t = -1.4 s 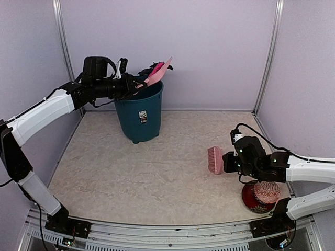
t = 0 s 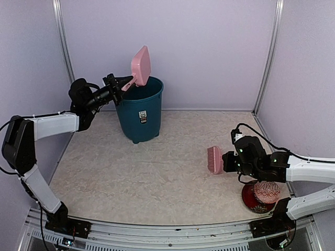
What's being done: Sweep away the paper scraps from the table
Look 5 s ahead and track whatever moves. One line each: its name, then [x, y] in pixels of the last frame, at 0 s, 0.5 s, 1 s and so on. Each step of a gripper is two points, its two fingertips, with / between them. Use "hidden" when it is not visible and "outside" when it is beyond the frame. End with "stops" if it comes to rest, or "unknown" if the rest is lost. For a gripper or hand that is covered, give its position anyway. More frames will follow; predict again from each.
pink dustpan: [140, 67] [134, 66] [143, 102] [151, 142] [155, 160] [157, 164] stops
pink hand brush: [218, 161] [217, 151] [218, 139] [219, 135] [211, 144] [199, 151] [188, 157] [184, 162] [183, 164] stops
robot's left gripper: [134, 83]/[132, 78] [122, 78]/[121, 74] [132, 119]/[135, 117] [137, 158]/[141, 158] [141, 171]/[146, 173] [146, 174]/[151, 175] [146, 173]/[153, 175] [140, 164]/[159, 166] [133, 156]/[153, 157] [121, 148]/[141, 145] [103, 136]/[122, 129]
robot's right gripper: [224, 156]/[225, 156] [226, 150]/[227, 150] [228, 138]/[229, 138] [230, 135]/[230, 135] [218, 146]/[218, 146] [205, 152]/[206, 152] [194, 160]/[194, 160] [186, 166]/[187, 162] [181, 174]/[186, 162] [178, 175]/[188, 155] [193, 152]/[210, 135]

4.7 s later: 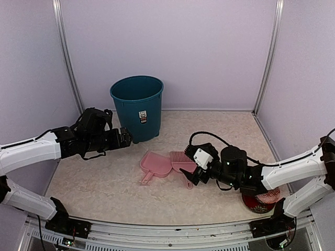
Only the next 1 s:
robot's left gripper: [113, 142]/[132, 137] [93, 130]/[112, 122] [80, 125]/[100, 120]
robot's right gripper: [181, 169]/[195, 148] [215, 134]/[235, 124] [243, 136]/[263, 131]

